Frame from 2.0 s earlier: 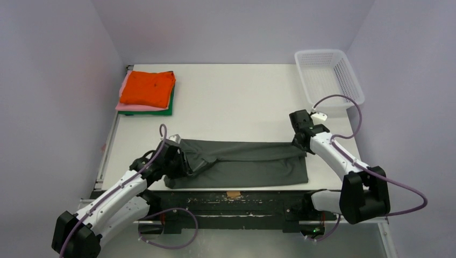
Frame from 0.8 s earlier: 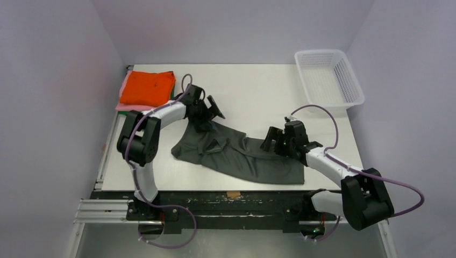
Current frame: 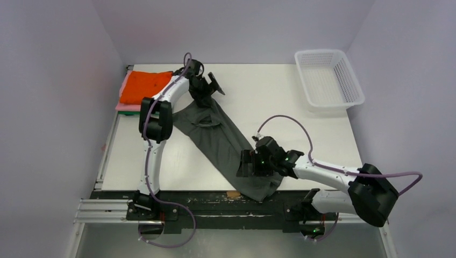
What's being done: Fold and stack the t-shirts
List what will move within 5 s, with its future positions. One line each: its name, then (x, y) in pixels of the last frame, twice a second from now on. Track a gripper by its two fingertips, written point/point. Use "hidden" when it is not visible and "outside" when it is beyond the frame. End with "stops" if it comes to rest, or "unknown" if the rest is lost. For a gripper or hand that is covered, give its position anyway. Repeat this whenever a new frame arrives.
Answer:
dark grey t-shirt: (228, 149) (227, 149) (227, 149) (227, 148) (232, 145) (244, 128) (246, 125) (246, 125) (245, 129) (244, 134) (243, 134)
robot's left gripper: (211, 105)/(224, 94) (200, 96)/(215, 87) (175, 148)/(193, 141) (166, 172)/(184, 163) (167, 172)/(184, 163) (173, 161)/(191, 153) (200, 161)/(217, 157) (224, 170)/(235, 171) (228, 175)/(228, 175) (220, 179)/(220, 179) (225, 180)/(225, 180)
robot's right gripper: (238, 176)/(254, 175) (232, 166)/(251, 162) (223, 118)/(242, 113) (197, 123)/(209, 111) (202, 113)/(216, 105) (242, 84)/(257, 87) (239, 83)/(257, 83) (258, 147)/(275, 148) (256, 175)/(266, 176) (264, 182)/(264, 182) (262, 181)/(262, 181)

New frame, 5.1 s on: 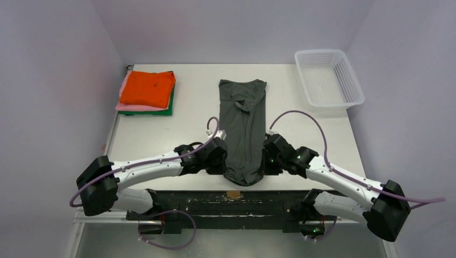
dark grey t-shirt: (243, 133) (242, 118) (243, 115) (243, 115) (243, 116) (243, 118) (239, 128) (236, 133) (235, 130) (234, 127) (234, 125)
robot's left gripper: (227, 171)/(227, 171) (227, 133)/(227, 133) (215, 118)/(230, 112) (203, 140)/(221, 136) (214, 150)/(224, 147) (224, 150)/(224, 150) (222, 170)/(222, 170) (211, 141)/(211, 141) (209, 118)/(209, 118) (200, 113)/(213, 108) (199, 125)/(215, 119)
robot's right gripper: (259, 172)/(259, 172) (260, 130)/(260, 130) (258, 107)/(268, 109) (241, 128)/(254, 126) (257, 149)/(268, 151) (261, 150)/(261, 150) (261, 165)/(261, 165) (256, 134)/(256, 134) (254, 111)/(254, 111) (247, 101)/(256, 104) (257, 106)/(274, 111)

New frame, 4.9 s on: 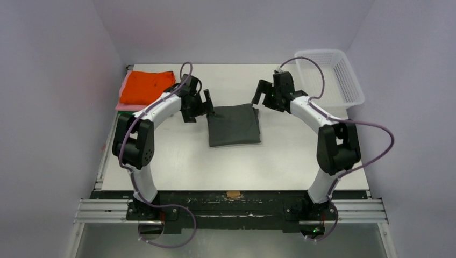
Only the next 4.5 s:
dark grey t-shirt: (234, 125) (234, 125) (232, 123) (205, 112) (179, 97) (162, 87) (154, 82) (145, 87) stops
robot's left gripper: (197, 121)/(214, 114) (212, 128)/(221, 125) (215, 122)/(215, 122) (190, 101)/(190, 101) (171, 78)/(171, 78) (149, 66)/(149, 66) (140, 63)/(140, 63) (117, 79)/(137, 80) (140, 97)/(160, 88) (170, 156)/(189, 152)
robot's right gripper: (253, 101)/(270, 106) (266, 113)/(283, 119) (270, 113)/(288, 119) (271, 114)/(289, 119) (271, 115)/(288, 120) (271, 115)/(289, 121) (273, 116)/(292, 122) (274, 117)/(293, 123) (282, 119)/(300, 128) (288, 143)/(306, 152)

